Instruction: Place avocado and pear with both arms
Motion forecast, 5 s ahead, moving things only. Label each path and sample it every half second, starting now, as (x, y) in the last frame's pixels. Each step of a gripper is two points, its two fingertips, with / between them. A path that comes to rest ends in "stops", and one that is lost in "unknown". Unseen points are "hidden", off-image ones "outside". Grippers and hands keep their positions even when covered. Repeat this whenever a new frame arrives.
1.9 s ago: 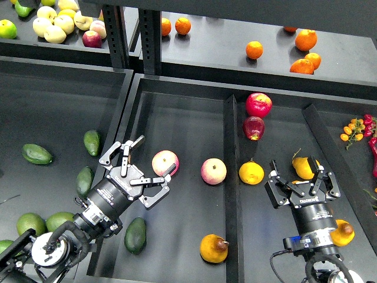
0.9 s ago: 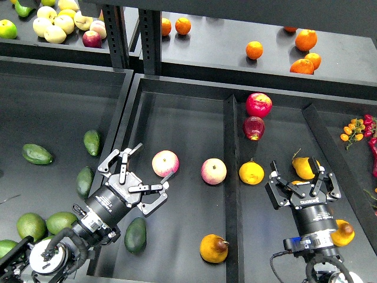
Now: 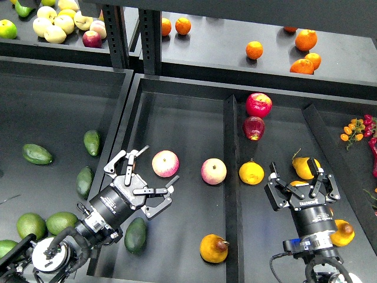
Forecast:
robot's left gripper: (153, 154)/(179, 182) (157, 148)/(182, 177) (160, 148)/(184, 178) (210, 166)/(214, 206) (166, 186)/(144, 212) (156, 219)/(123, 224) (170, 228)/(139, 220) (153, 216)/(123, 208) (151, 228)/(122, 219) (147, 228)/(118, 219) (145, 224)/(119, 217)
robot's right gripper: (306, 164)/(272, 167) (306, 164)/(272, 167) (306, 164)/(273, 166) (305, 140)/(272, 143) (297, 114)/(264, 118) (298, 112)/(265, 116) (297, 110)/(264, 115) (295, 109)/(262, 114) (294, 107)/(261, 111) (295, 101)/(262, 104) (295, 99)/(262, 103)

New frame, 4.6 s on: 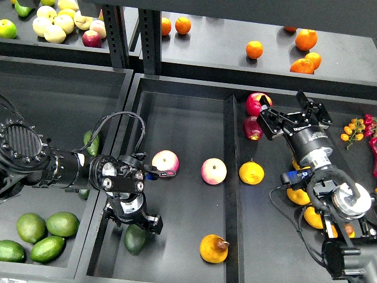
dark green avocado: (135, 236) (135, 236) (135, 236) (134, 238) (144, 235) (134, 171) (98, 147) (66, 157) (66, 166) (69, 177) (68, 183)
robot's left gripper: (147, 228)/(118, 219) (145, 224)/(119, 217) (140, 226)/(120, 221) (137, 222)/(133, 221) (145, 217)/(142, 217) (143, 169)/(139, 169) (92, 134)/(88, 135) (56, 146)/(52, 148) (59, 160)/(54, 162) (60, 167)/(53, 170) (63, 172)/(53, 177)
robot's right gripper: (295, 100)/(262, 104) (295, 99)/(262, 102) (295, 99)/(262, 102) (295, 100)/(262, 103) (295, 100)/(262, 103) (295, 99)/(262, 103) (304, 96)/(271, 98) (309, 93)/(275, 95) (310, 93)/(276, 95) (310, 96)/(276, 98) (310, 96)/(276, 98)

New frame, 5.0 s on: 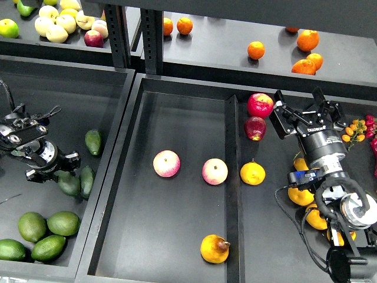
dark green avocado: (68, 183) (69, 183) (69, 180) (43, 183) (28, 186) (23, 186) stops
robot's left gripper: (64, 172)/(53, 177) (69, 171)/(50, 179) (76, 164)/(49, 176) (32, 121)/(8, 144) (69, 99)/(74, 131) (96, 110)/(121, 131) (85, 125)/(115, 142) (112, 125)/(141, 146) (118, 126)/(145, 148) (128, 130)/(155, 153) (137, 136)/(163, 160)
robot's right gripper: (310, 96)/(276, 98) (310, 96)/(276, 98) (310, 97)/(276, 98) (304, 104)/(270, 106) (276, 118)/(244, 127) (271, 121)/(243, 146) (241, 118)/(225, 154) (221, 167)/(220, 202) (214, 204)/(223, 238) (217, 217)/(227, 248) (211, 221)/(220, 248)

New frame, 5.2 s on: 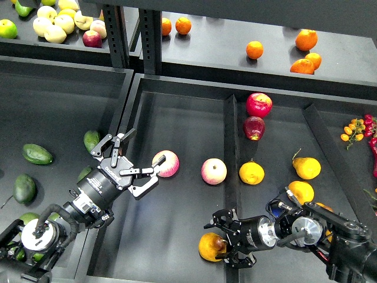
yellow pear with brown tip: (213, 247) (213, 247) (212, 247) (210, 236) (224, 219) (267, 227) (278, 238) (279, 244) stops
robot's right gripper: (211, 222)/(220, 249) (214, 226)/(222, 252) (216, 233)/(221, 251) (214, 240)/(216, 248) (219, 203)/(220, 211) (274, 206)/(275, 214) (284, 229)/(285, 239) (285, 237)/(286, 249) (285, 227)/(288, 254) (300, 189)/(303, 222) (310, 125)/(291, 151)

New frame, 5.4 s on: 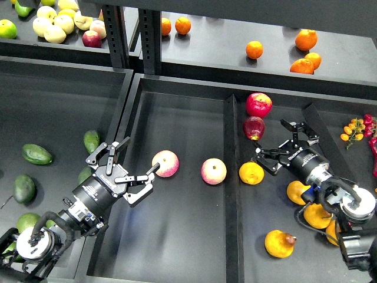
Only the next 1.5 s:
robot's left gripper: (134, 145)/(160, 169) (130, 149)/(155, 172) (127, 150)/(152, 173) (125, 158)/(151, 180)
robot's right gripper: (283, 126)/(257, 143) (266, 138)/(238, 156) (270, 158)/(239, 174) (284, 172)/(252, 183)

